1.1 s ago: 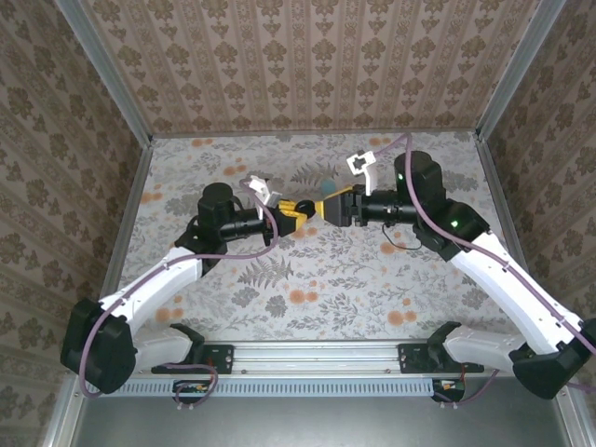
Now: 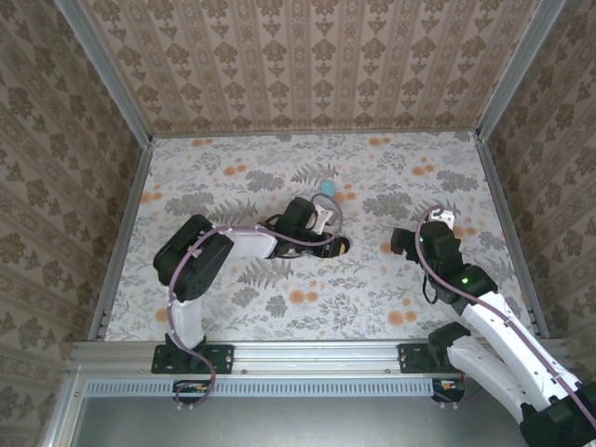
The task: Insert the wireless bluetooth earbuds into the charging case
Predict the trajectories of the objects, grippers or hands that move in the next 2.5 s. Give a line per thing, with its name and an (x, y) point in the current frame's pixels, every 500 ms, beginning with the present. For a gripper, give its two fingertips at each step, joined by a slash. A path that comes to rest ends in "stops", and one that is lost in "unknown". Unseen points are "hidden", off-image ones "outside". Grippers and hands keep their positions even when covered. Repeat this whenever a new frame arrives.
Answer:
robot's left gripper: (338, 248)/(341, 249) (330, 249)/(340, 254) (260, 193)/(287, 202) (195, 206)/(227, 210) (180, 217)/(212, 217) (183, 213)/(214, 214)
robot's right gripper: (402, 232)/(438, 239) (409, 232)/(445, 239) (415, 217)/(450, 222) (405, 210)/(438, 213) (401, 207)/(433, 209) (400, 207)/(433, 209)

